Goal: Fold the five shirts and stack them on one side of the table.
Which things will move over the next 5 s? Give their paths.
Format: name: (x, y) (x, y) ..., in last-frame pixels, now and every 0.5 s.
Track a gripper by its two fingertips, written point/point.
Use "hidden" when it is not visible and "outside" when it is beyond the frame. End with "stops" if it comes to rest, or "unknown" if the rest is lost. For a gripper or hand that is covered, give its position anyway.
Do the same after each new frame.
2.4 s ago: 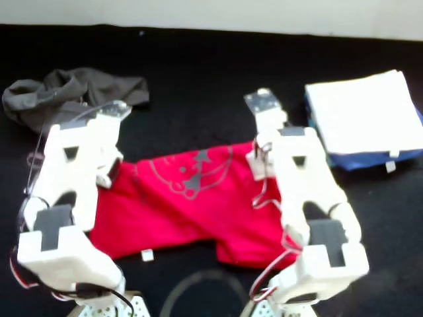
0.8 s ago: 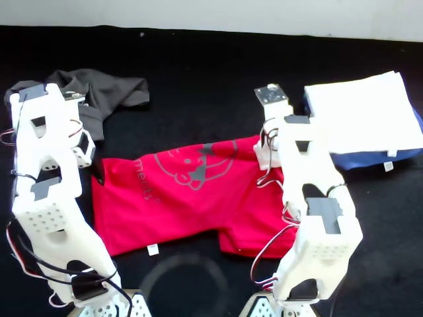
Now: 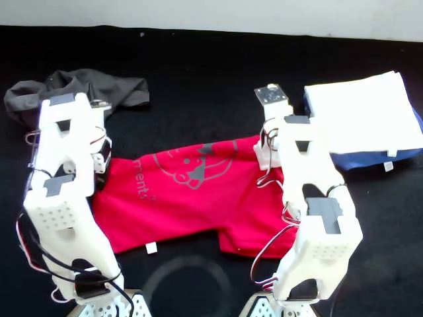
red T-shirt: (199, 196) (199, 189) (198, 187) (198, 189) (199, 188) (199, 186) (198, 185) (198, 185) (197, 186) stops
left gripper: (100, 190)/(95, 188) (100, 169)/(95, 168) (99, 163)/(94, 162) (98, 173)/(77, 172) (100, 199)/(83, 197) (100, 213)/(89, 210) (93, 199)/(85, 197) (100, 180)/(90, 178) (108, 175)/(96, 172) stops
right gripper: (276, 160)/(281, 160) (276, 160)/(281, 160) (276, 160)/(281, 160) (276, 160)/(281, 159) (275, 141)/(284, 140) (280, 141)/(286, 140) (278, 149)/(287, 147) (260, 193)/(275, 187) (246, 222)/(263, 213) (237, 233)/(253, 221) (237, 238)/(252, 226)

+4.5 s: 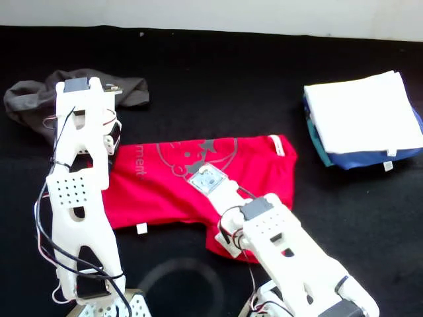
red T-shirt: (196, 189) (196, 190) (196, 190) (196, 190) (196, 191) (194, 186) (190, 179) stops
left gripper: (109, 172)/(98, 170) (109, 172)/(98, 170) (109, 172)/(98, 170) (109, 172)/(98, 170) (109, 172)/(98, 170) (109, 172)/(98, 170) (109, 172)/(98, 170) (109, 172)/(98, 170) (108, 170)/(98, 168) (101, 165)/(91, 163) (99, 171)/(83, 170)
right gripper: (237, 233)/(253, 221) (237, 238)/(252, 226) (237, 248)/(247, 236) (236, 251)/(242, 243) (236, 250)/(240, 245) (245, 218)/(248, 214) (243, 178)/(247, 175) (255, 147)/(259, 145) (248, 161)/(257, 157) (234, 169)/(247, 162) (238, 162)/(252, 154)

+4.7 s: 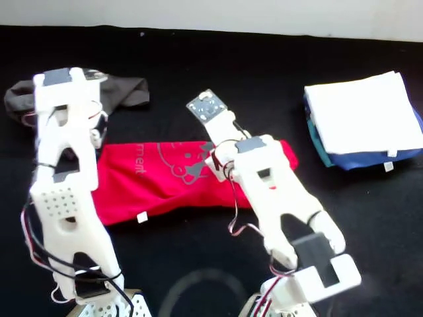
red T-shirt: (189, 178) (189, 178) (189, 178) (185, 179) (152, 185) (118, 190) (152, 186) (166, 182) (162, 184) (141, 184) (129, 186)
left gripper: (97, 162)/(87, 161) (101, 178)/(81, 177) (104, 190)/(77, 189) (98, 192)/(78, 191) (56, 190)/(51, 191) (32, 186)/(27, 187) (132, 180)/(128, 178) (190, 179)/(186, 176) (156, 162)/(152, 160) (102, 170)/(97, 169) (70, 178)/(65, 178)
right gripper: (231, 162)/(245, 155) (242, 161)/(257, 153) (257, 161)/(271, 154) (282, 165)/(296, 161) (293, 179)/(307, 176) (295, 213)/(309, 211) (294, 232)/(306, 230) (297, 225)/(309, 224) (297, 225)/(309, 224) (287, 219)/(299, 216) (209, 199)/(219, 192)

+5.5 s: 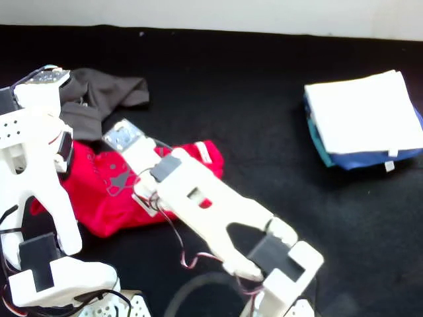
red T-shirt: (128, 187) (128, 187) (128, 187) (138, 186) (159, 184) (170, 180) (172, 179) (174, 178) stops
left gripper: (65, 180)/(60, 180) (65, 180)/(60, 180) (65, 180)/(60, 180) (94, 178)/(89, 177) (156, 175)/(151, 173) (203, 174)/(198, 171) (219, 173)/(201, 164) (209, 149)/(187, 140) (169, 163)/(152, 157) (190, 185)/(183, 182) (187, 176)/(182, 173)
right gripper: (150, 193)/(159, 185) (136, 190)/(143, 182) (136, 172)/(144, 165) (193, 136)/(203, 131) (270, 135)/(281, 133) (302, 173)/(314, 173) (302, 211)/(314, 213) (301, 220)/(313, 222) stops

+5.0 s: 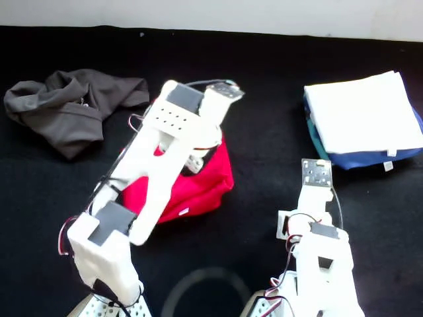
left gripper: (187, 176)/(182, 173) (217, 201)/(213, 198) (217, 201)/(213, 198) (221, 217)/(214, 211) (214, 199)/(209, 195) (217, 198)/(211, 194) (149, 178)/(143, 176) (127, 214)/(121, 212) (127, 216)/(121, 214) (128, 214)/(121, 212) (123, 203)/(110, 202)
right gripper: (301, 221)/(313, 222) (301, 221)/(313, 222) (301, 221)/(313, 222) (301, 221)/(313, 222) (301, 221)/(313, 222) (301, 221)/(313, 222) (303, 213)/(317, 215) (269, 160)/(291, 157) (242, 153)/(260, 150) (224, 143)/(239, 141) (225, 141)/(242, 137)

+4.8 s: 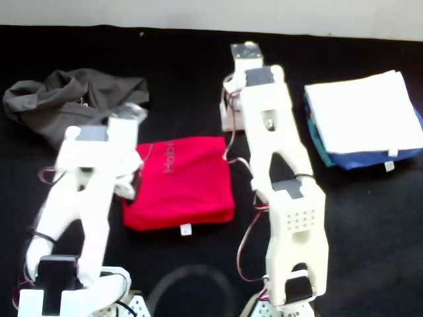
red T-shirt: (176, 183) (176, 183) (176, 183) (180, 180) (213, 161) (297, 133) (352, 120) (366, 113) (365, 109) (364, 106) (364, 104)
left gripper: (129, 205)/(119, 203) (114, 200)/(97, 201) (98, 196)/(76, 198) (98, 196)/(76, 198) (98, 196)/(76, 198) stops
right gripper: (233, 132)/(251, 130) (211, 154)/(229, 147) (190, 176)/(206, 164) (198, 173)/(204, 169) (230, 148)/(236, 146) (314, 118)/(319, 116) (382, 107)/(388, 106) (400, 100)/(407, 99) (396, 99)/(403, 99) (396, 97)/(407, 99) (401, 96)/(416, 99)

